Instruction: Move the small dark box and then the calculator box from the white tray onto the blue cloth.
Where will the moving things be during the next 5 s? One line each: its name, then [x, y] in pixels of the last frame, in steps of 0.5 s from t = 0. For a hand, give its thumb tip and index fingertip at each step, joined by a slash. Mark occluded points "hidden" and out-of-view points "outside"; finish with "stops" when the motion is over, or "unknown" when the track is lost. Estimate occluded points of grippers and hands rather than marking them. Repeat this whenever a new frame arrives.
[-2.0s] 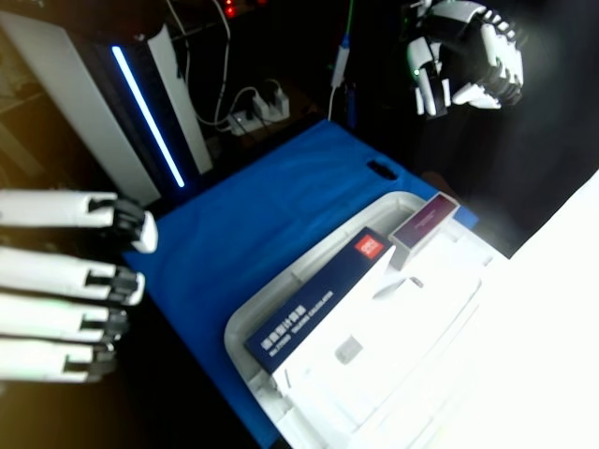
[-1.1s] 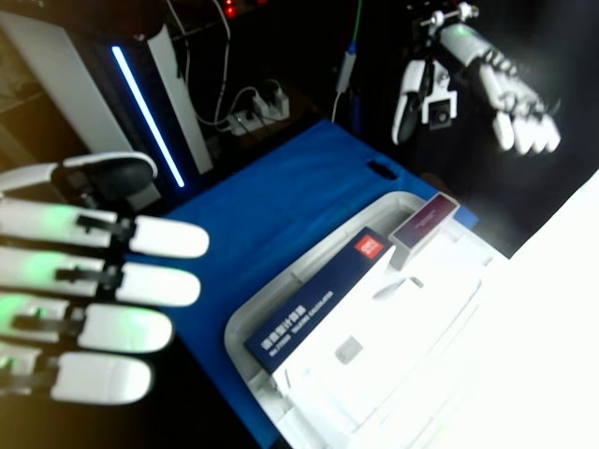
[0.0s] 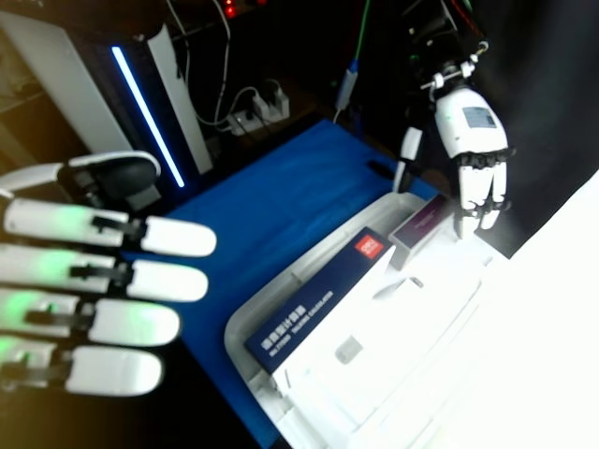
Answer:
small maroon and white mouse box: [423, 231] [416, 227] [391, 196] [367, 165] [349, 161] [333, 164] [318, 170] [305, 187] stops
left robot hand: [159, 170]/[216, 240] [162, 167]/[220, 235] [163, 168]/[221, 235] [164, 169]/[222, 235] [165, 169]/[225, 234] [168, 168]/[230, 234] [173, 173]/[237, 239] [193, 202]/[257, 270] [231, 249]/[311, 324] [254, 272]/[340, 366] [257, 299]/[338, 397]
right robot hand: [397, 196]/[465, 237] [418, 200]/[445, 225] [398, 169]/[417, 193] [378, 137]/[388, 160] [364, 137]/[372, 160] [351, 144]/[358, 168] [341, 150]/[347, 177] [336, 154]/[345, 190] [337, 154]/[358, 191] [339, 150]/[376, 182] [333, 139]/[383, 160]

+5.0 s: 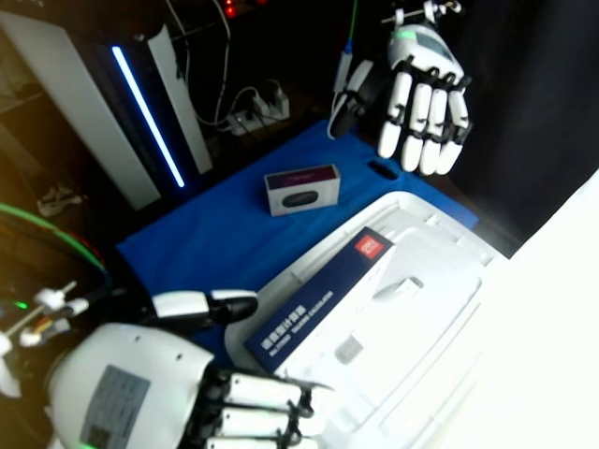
navy and white calculator box: [320, 310] [315, 307] [314, 308] [316, 287] [304, 259] [274, 216] [252, 204] [241, 202] [243, 227] [236, 237] [207, 267]
left robot hand: [257, 302]/[337, 400] [269, 307]/[325, 373] [268, 311]/[306, 358] [270, 286]/[313, 335] [251, 255]/[303, 298] [222, 213]/[276, 235] [201, 196]/[253, 214] [197, 185]/[244, 204] [204, 192]/[246, 213] [211, 184]/[258, 216] [211, 172]/[286, 208]
right robot hand: [332, 138]/[384, 157] [324, 125]/[383, 138] [324, 125]/[388, 135] [335, 137]/[400, 153] [344, 143]/[409, 163] [352, 143]/[422, 169] [355, 147]/[432, 166] [356, 147]/[431, 166] [355, 149]/[430, 169] stops

